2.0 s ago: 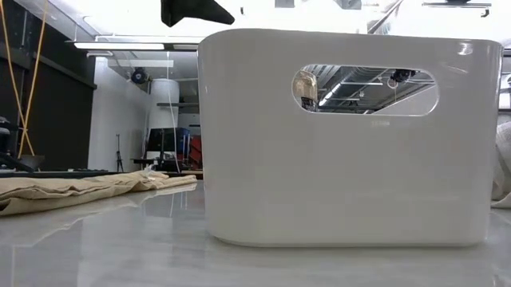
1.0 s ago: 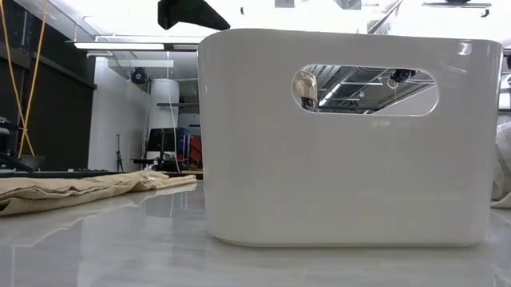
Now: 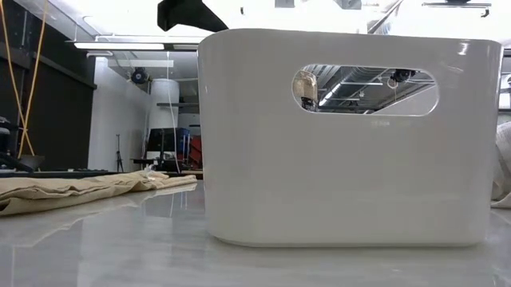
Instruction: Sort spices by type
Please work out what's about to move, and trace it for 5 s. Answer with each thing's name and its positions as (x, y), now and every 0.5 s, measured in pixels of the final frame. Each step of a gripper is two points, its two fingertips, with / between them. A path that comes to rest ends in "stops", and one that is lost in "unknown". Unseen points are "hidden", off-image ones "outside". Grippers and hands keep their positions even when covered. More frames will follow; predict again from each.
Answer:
robot's left gripper: (227, 31)/outside (227, 31)/outside (209, 42)/(218, 10) (203, 54)/(212, 31) (172, 75)/(176, 60) (171, 82)/(174, 68) (172, 82)/(178, 67) (173, 83)/(183, 69) (183, 76)/(199, 56) stops
robot's right gripper: outside outside outside (337, 72)/(347, 79) (330, 131)/(345, 137) (321, 155)/(339, 160) (310, 148)/(336, 158) (339, 125)/(356, 132) (351, 135)/(351, 136) (353, 165)/(353, 165) (339, 170)/(339, 170)

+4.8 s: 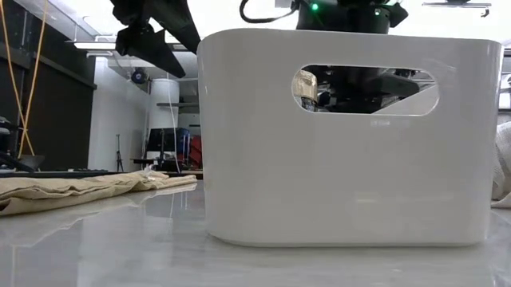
robot's left gripper: (184, 75)/(201, 54) (184, 75)/(201, 54) (185, 74)/(201, 55) (175, 22)/outside outside outside outside outside outside outside outside
robot's right gripper: (342, 170)/(342, 170) (338, 170)/(338, 170) (333, 167)/(333, 167) (344, 134)/(344, 134) (332, 125)/(332, 125) (323, 121)/(323, 121) (318, 119)/(318, 119) (318, 119)/(318, 119) (318, 119)/(318, 119) (317, 119)/(317, 119) (325, 113)/(325, 113)

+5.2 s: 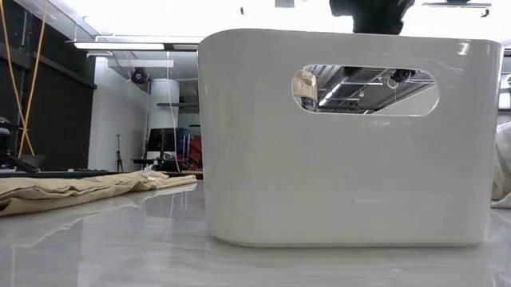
white plastic bin: (350, 137) (350, 137) (350, 137) (350, 137) (321, 138) (304, 139) stops
gold-lidded jar with white nutrition label: hidden (216, 2) (271, 30) (257, 35) (267, 84) (257, 142) stops
robot's left gripper: outside outside (249, 23)/outside (236, 38)/(205, 5) (251, 73)/(215, 48) (239, 59)/(201, 26) outside (203, 29)/outside (205, 33)/outside (206, 33)/outside (208, 33)/outside
robot's right gripper: (343, 93)/(343, 93) (432, 111)/(432, 111) (425, 137)/(425, 137) (408, 142)/(408, 142) (382, 140)/(382, 140) (399, 132)/(399, 132) outside outside stops

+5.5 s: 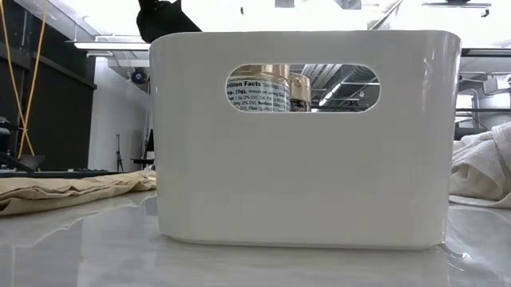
furikake seasoning jar: hidden hidden (503, 135) (484, 137) (484, 137) (484, 137) (481, 121) (442, 49) (336, 30) (331, 95) (327, 147)
robot's left gripper: (205, 39)/outside (209, 46)/(209, 4) (213, 50)/(214, 10) (209, 54)/(210, 14) (206, 53)/(209, 11) (207, 53)/(210, 11) (207, 53)/(209, 12) (197, 63)/(197, 24) (161, 100)/(161, 75) (160, 113)/(165, 83) (161, 113)/(165, 84)
robot's right gripper: outside outside (484, 97)/(484, 97) (447, 36)/(447, 36) (471, 31)/(445, 65) (470, 68)/(425, 100) (475, 138)/(430, 144) (429, 16)/(400, 48) outside/(339, 35) (341, 62)/(327, 84) (327, 66)/(316, 89)

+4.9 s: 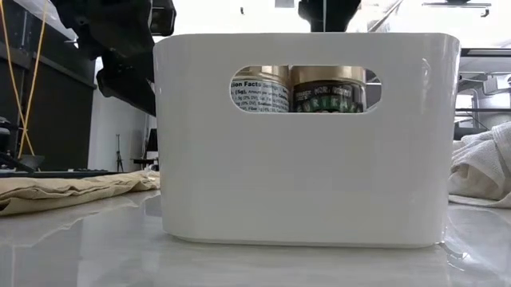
robot's left gripper: (161, 114)/(165, 84) (178, 21)/outside (197, 34)/(199, 8) (158, 51)/(158, 50) (144, 65)/(144, 65) stops
robot's right gripper: (327, 66)/(316, 89) (391, 33)/(366, 54) (464, 66)/(465, 73) (464, 82)/(464, 83) (422, 75)/(422, 75) (408, 93)/(408, 93) (389, 101)/(389, 101) (390, 97)/(390, 97) (384, 111)/(384, 111) (387, 151)/(387, 151) (386, 150)/(386, 150)

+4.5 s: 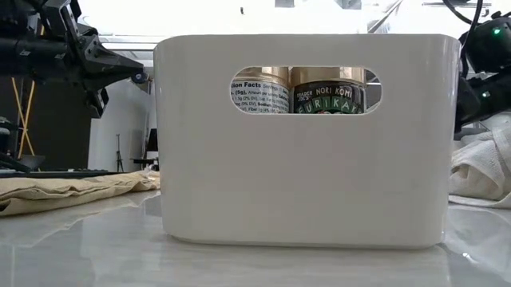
robot's left gripper: (142, 68)/(142, 68) (142, 68)/(142, 68) (140, 65)/(140, 65) (128, 34)/(128, 34) (128, 34)/(128, 34) (128, 35)/(128, 35) (127, 60)/(126, 60) (119, 57)/(119, 57) stops
robot's right gripper: (387, 151)/(387, 151) (386, 150)/(386, 150) (385, 124)/(385, 124) (389, 91)/(389, 92) (395, 90)/(394, 90) stops

